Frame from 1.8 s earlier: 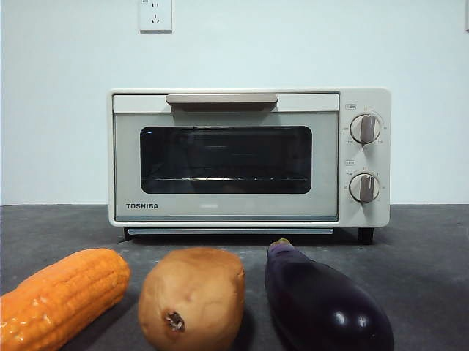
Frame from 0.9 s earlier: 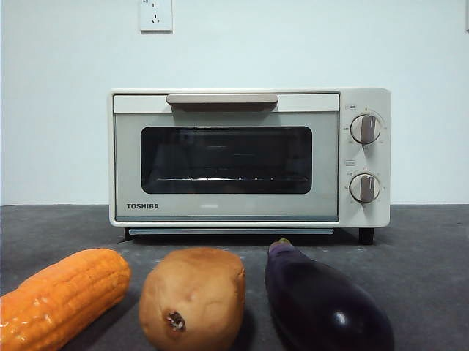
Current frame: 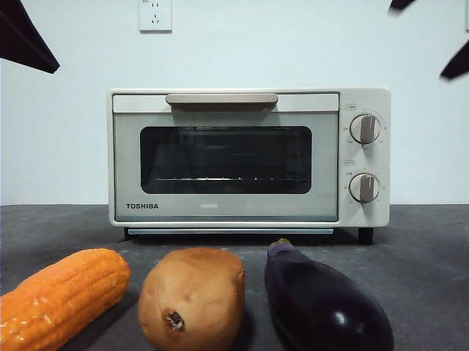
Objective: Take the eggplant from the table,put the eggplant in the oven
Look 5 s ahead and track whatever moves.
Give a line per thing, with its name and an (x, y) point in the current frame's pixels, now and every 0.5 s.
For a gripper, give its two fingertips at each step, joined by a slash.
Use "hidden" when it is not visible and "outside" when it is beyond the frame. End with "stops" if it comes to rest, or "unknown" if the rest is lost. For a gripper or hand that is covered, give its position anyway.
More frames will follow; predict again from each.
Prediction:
purple eggplant: (325, 301) (325, 301) (337, 306) (397, 173) (443, 48) (455, 6) (449, 5) (396, 58) (311, 127) (259, 158) (252, 166)
oven door with glass window: (226, 157) (226, 157) (226, 157) (226, 157) (226, 157) (224, 158) (221, 206) (219, 239) stops
left gripper: (54, 72)/(59, 67) (56, 72)/(61, 67) (56, 72)/(61, 67) (119, 55)/(124, 50) (184, 74)/(190, 71) (205, 104)/(210, 101) (180, 75)/(186, 72) (94, 90)/(100, 86) (23, 141)/(29, 136) (12, 154)/(19, 148) (14, 152)/(20, 146)
right gripper: (392, 10)/(443, 78) (271, 206)/(353, 225) (267, 272)/(331, 269) (347, 166)/(398, 160) outside outside outside (295, 91)/(322, 86) (268, 132)/(284, 126) (239, 169)/(246, 160) (223, 173)/(233, 160)

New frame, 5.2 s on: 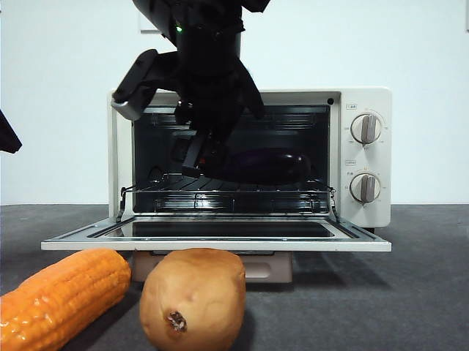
oven door with glass window: (218, 238) (218, 238) (218, 238) (218, 236) (222, 196) (226, 167) (227, 157) stops
left gripper: (14, 152)/(20, 146) (26, 187)/(32, 182) (40, 248)/(46, 242) (55, 266)/(61, 259) (85, 218)/(89, 211) (118, 128)/(121, 123) (127, 79)/(129, 74) (100, 62)/(105, 57) (63, 73)/(68, 66) (49, 114)/(54, 106) (40, 116)/(45, 109)
right gripper: (218, 173)/(230, 158) (207, 121)/(213, 113) outside outside outside outside outside (430, 19)/(439, 23) (396, 85)/(402, 91) (404, 85)/(408, 92) (405, 86)/(410, 92)

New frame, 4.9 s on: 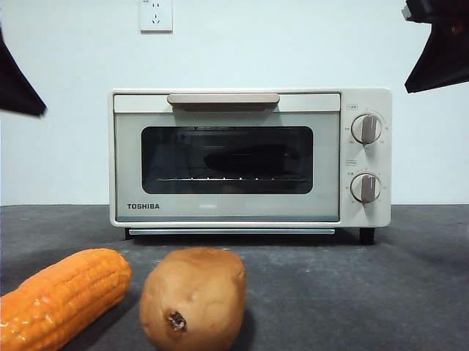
right gripper: (405, 86)/(410, 92) (405, 86)/(410, 92) (405, 86)/(410, 92) (405, 86)/(410, 92) (410, 80)/(414, 87) (434, 54)/(438, 61) outside outside outside outside outside

